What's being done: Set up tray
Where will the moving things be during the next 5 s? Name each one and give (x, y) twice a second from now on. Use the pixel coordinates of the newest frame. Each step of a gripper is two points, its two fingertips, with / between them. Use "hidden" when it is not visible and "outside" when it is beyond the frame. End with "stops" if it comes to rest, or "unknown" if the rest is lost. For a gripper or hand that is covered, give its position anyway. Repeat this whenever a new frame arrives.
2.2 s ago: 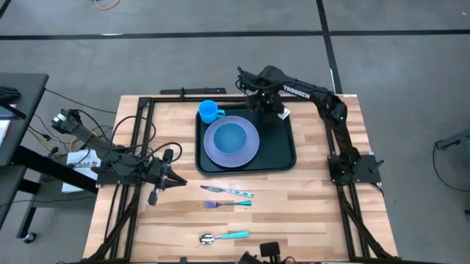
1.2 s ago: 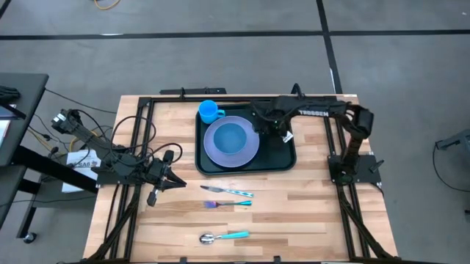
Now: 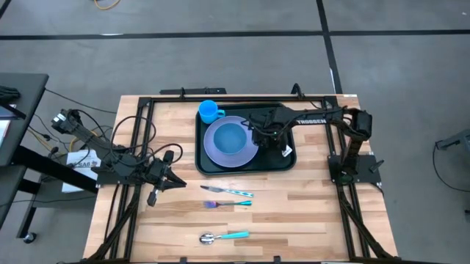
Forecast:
robot's left gripper: (186, 185)/(186, 186) (186, 185)/(186, 186) (186, 185)/(186, 186) (186, 185)/(186, 186) (186, 185)/(186, 186) (186, 185)/(186, 186) (186, 186)/(186, 187) (183, 198)/(182, 199) stops
robot's right gripper: (269, 147)/(268, 145) (270, 150)/(269, 142) (268, 145)/(267, 137) (269, 138)/(269, 138) (270, 141)/(270, 141) (268, 150)/(268, 150) (249, 185)/(249, 183) (235, 200)/(235, 197) (226, 212)/(226, 203) (226, 214)/(226, 205) (223, 208)/(223, 200)

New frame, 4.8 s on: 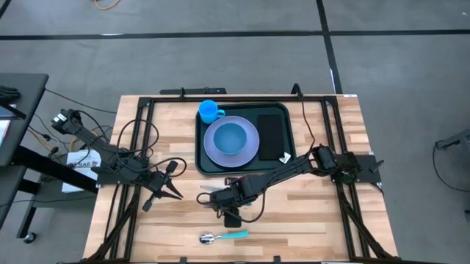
robot's right gripper: (225, 211)/(225, 202) (222, 209)/(222, 201) (222, 210)/(223, 201) (222, 210)/(223, 202) (223, 209)/(223, 201) (224, 209)/(224, 201) (223, 209)/(224, 201) (224, 207)/(224, 203) (224, 206)/(224, 205) (223, 206)/(223, 206) (219, 210)/(219, 210)

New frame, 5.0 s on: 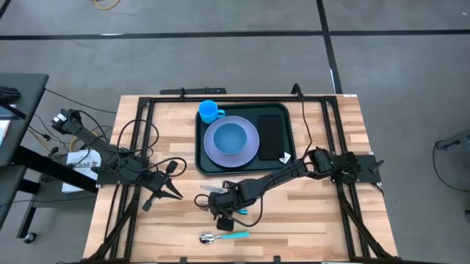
iridescent fork: (223, 209) (232, 207) (244, 201) (257, 190) (270, 164) (273, 131) (269, 129) (271, 130) (271, 133) stops
robot's right gripper: (219, 210)/(219, 210) (228, 208)/(228, 208) (242, 203)/(242, 203) (251, 188)/(251, 188) (267, 160)/(268, 159) (270, 128)/(270, 128) (266, 128)/(266, 128) (267, 130)/(267, 130) stops

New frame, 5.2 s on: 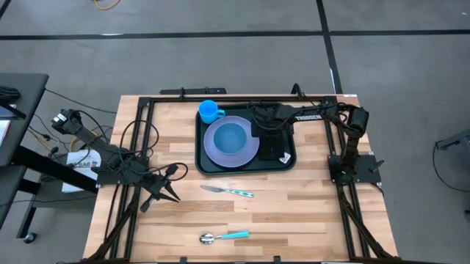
robot's right gripper: (267, 134)/(269, 134) (265, 132)/(268, 132) (277, 131)/(280, 130) (273, 152)/(274, 149) (233, 214)/(233, 210) (225, 220)/(225, 216) (220, 219)/(220, 215) (216, 235)/(215, 231) (213, 240)/(213, 236) (212, 241)/(213, 233) (216, 237)/(216, 229)

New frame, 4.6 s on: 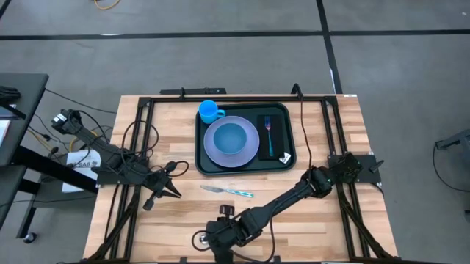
spoon with turquoise handle: (224, 237) (224, 237) (224, 237) (224, 237) (224, 237) (224, 237) (224, 237) (224, 237) (223, 237) (225, 233) (229, 220)
robot's right gripper: (214, 240)/(215, 231) (216, 237)/(217, 230) (214, 241)/(215, 234) (216, 242)/(216, 234) (217, 243)/(218, 236) (218, 241)/(218, 235) (218, 238)/(218, 237) (218, 238)/(218, 237) (215, 239)/(215, 238) (217, 239)/(217, 239) (220, 224)/(220, 224)

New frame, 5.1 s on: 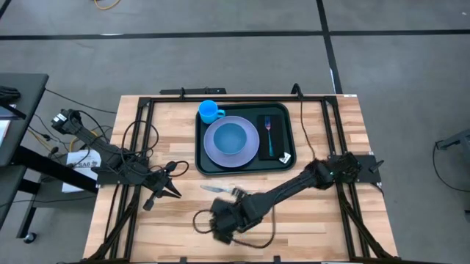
spoon with turquoise handle: (230, 217) (247, 166) (264, 118) (273, 116) (267, 124) (265, 129) (265, 132) (267, 132) (267, 133) (265, 134) (263, 135)
robot's left gripper: (181, 197)/(181, 197) (181, 197)/(181, 198) (181, 198)/(180, 199) (187, 187)/(186, 188) (187, 185)/(187, 186) (189, 166)/(189, 166) stops
robot's right gripper: (223, 216)/(223, 216) (256, 142)/(256, 142) (261, 106)/(261, 106) (270, 109)/(270, 109) (263, 119)/(263, 119) (262, 123)/(262, 123) (263, 124)/(263, 124) (265, 126)/(265, 126) (262, 128)/(262, 128) stops

